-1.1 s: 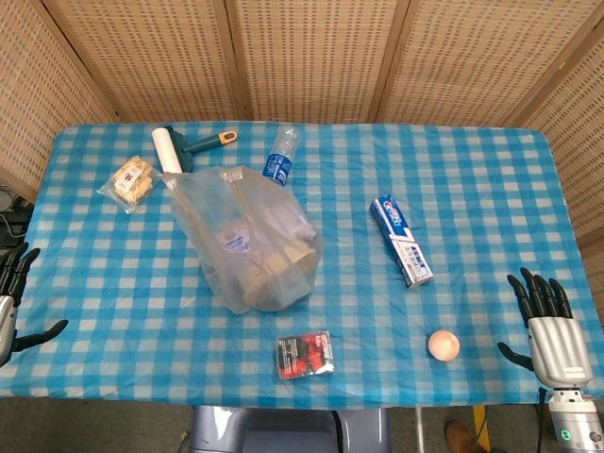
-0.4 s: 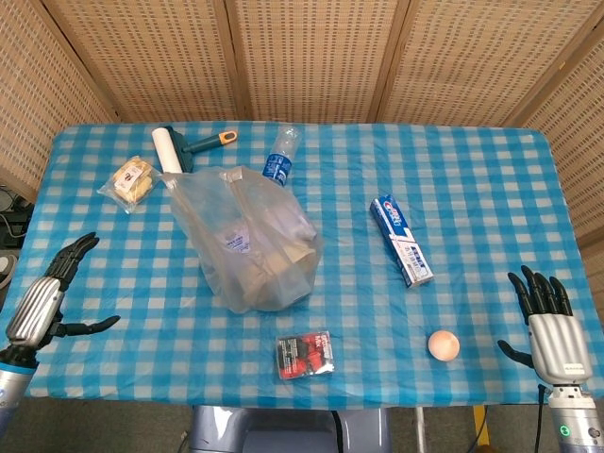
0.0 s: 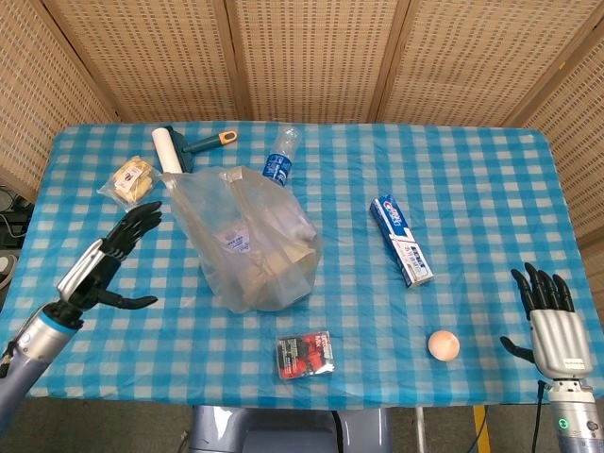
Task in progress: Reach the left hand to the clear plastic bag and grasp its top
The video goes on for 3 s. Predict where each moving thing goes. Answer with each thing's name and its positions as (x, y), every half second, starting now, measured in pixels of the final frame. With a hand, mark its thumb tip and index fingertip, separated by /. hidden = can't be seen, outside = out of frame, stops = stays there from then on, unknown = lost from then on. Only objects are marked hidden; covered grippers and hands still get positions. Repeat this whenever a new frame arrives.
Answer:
clear plastic bag: (251, 238) (256, 239) (254, 239) (255, 239) (259, 240) (266, 239) (269, 240)
left robot hand: (157, 299)/(160, 220) (199, 266)/(210, 204) (195, 264)/(214, 207) (217, 272)/(240, 215) (249, 266)/(269, 208) (283, 247)/(298, 194) (306, 227)/(301, 215)
right robot hand: (501, 338)/(512, 270) (504, 336)/(516, 268) (506, 335)/(519, 267) (505, 335)/(518, 268) (508, 334)/(523, 266) stops

